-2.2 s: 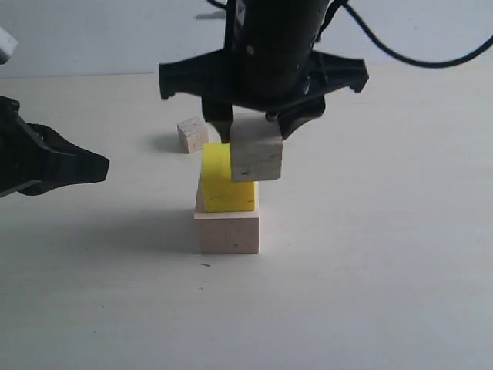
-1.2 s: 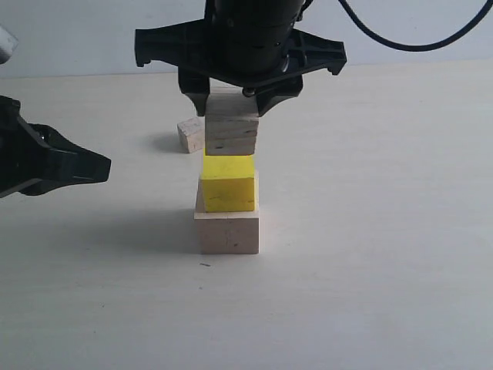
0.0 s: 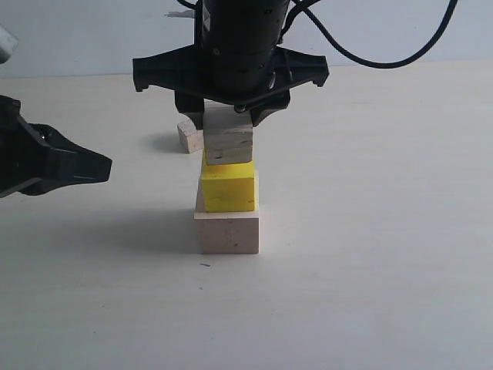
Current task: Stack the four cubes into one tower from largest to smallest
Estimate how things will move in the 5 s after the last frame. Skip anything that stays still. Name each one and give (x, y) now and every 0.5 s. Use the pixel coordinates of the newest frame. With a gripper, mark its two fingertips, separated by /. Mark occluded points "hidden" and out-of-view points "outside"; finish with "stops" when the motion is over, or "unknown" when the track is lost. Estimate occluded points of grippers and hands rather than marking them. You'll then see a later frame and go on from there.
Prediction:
medium wooden cube: (228, 133) (227, 133) (222, 139) (227, 139) (228, 139) (227, 139) (227, 143) stops
robot's left gripper: (111, 169)/(112, 169) (112, 170)/(113, 170) (112, 170)/(113, 170) (112, 170)/(113, 170) (112, 170)/(113, 170) (112, 170)/(113, 170) (112, 170)/(113, 170) (112, 170)/(113, 170) (112, 168)/(112, 168) (86, 88)/(86, 88) (102, 48)/(121, 51)
robot's right gripper: (197, 124)/(250, 122) (197, 124)/(249, 122) (192, 130)/(244, 129) (196, 132)/(248, 131) (198, 130)/(250, 128) (197, 130)/(251, 128) (193, 130)/(255, 128) (197, 83)/(265, 85) outside (313, 9)/(313, 9) (372, 80)/(373, 79)

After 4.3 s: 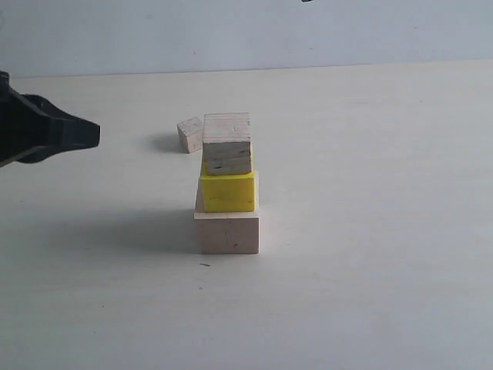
robot's left gripper: (102, 137)/(102, 137) (91, 55)/(94, 55) (116, 93)/(140, 106) (120, 107)/(147, 123) (133, 93)/(158, 113) (151, 105)/(171, 129) (168, 114)/(184, 142) (168, 106)/(187, 130) (178, 108)/(197, 134) (179, 117)/(199, 142) (182, 117)/(199, 137)
robot's right gripper: outside (351, 65)/(352, 65) (403, 56)/(404, 56) (419, 42)/(419, 42) outside (447, 1)/(447, 1) (447, 1)/(447, 1) (446, 0)/(447, 0) outside stops

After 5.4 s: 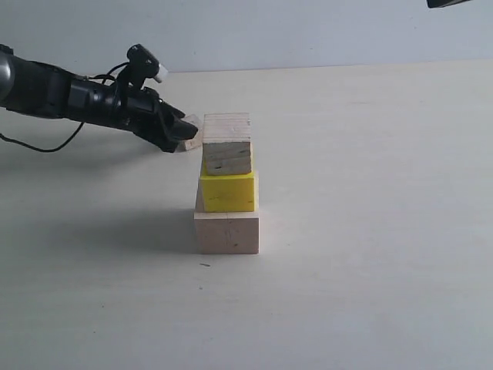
small wooden cube: (190, 133) (167, 76) (144, 19) (172, 45) (199, 71) (226, 96) (225, 100) (223, 103) stops
robot's left gripper: (182, 117)/(195, 132) (139, 50)/(153, 65) outside/(144, 12) (209, 52)/(209, 78) (217, 57)/(218, 86) (226, 72)/(228, 100) (222, 78)/(224, 107) stops
robot's right gripper: outside outside outside (422, 3)/(423, 3) (427, 11)/(428, 11) (425, 13)/(426, 13) stops

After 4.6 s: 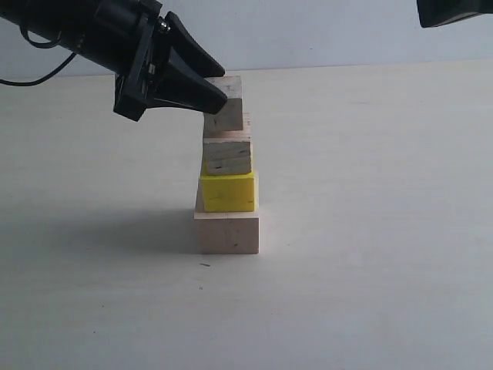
robot's left gripper: (222, 79)/(225, 108) (222, 79)/(225, 108) (225, 82)/(227, 110) (225, 82)/(227, 110) (224, 83)/(227, 111) (225, 84)/(227, 114) (226, 71)/(229, 108) outside (130, 147)/(130, 148) (88, 149)/(88, 150) (86, 158)/(87, 159)
robot's right gripper: (424, 13)/(425, 13) (424, 13)/(424, 13) (420, 12)/(420, 12) (419, 12)/(420, 12) (419, 12)/(420, 12) (417, 15)/(417, 15) (413, 19)/(414, 19) outside (446, 30)/(446, 30) (445, 56)/(445, 56) (445, 56)/(445, 56)

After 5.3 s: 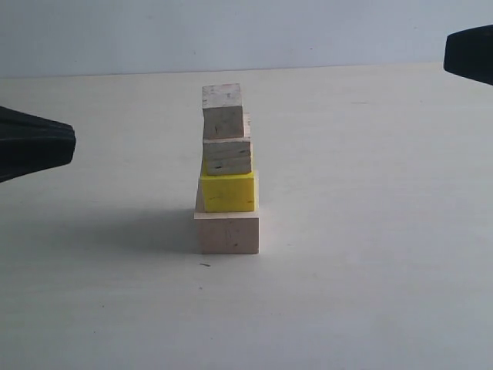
robot's left gripper: (83, 147)/(83, 147) outside outside outside outside outside outside stops
robot's right gripper: (445, 56)/(445, 56) (445, 56)/(445, 56) (445, 56)/(445, 56) (445, 56)/(445, 56) (445, 56)/(445, 56) (445, 57)/(445, 57) (445, 57)/(445, 57) (445, 57)/(445, 57) (445, 57)/(445, 57) (472, 34)/(472, 34) outside

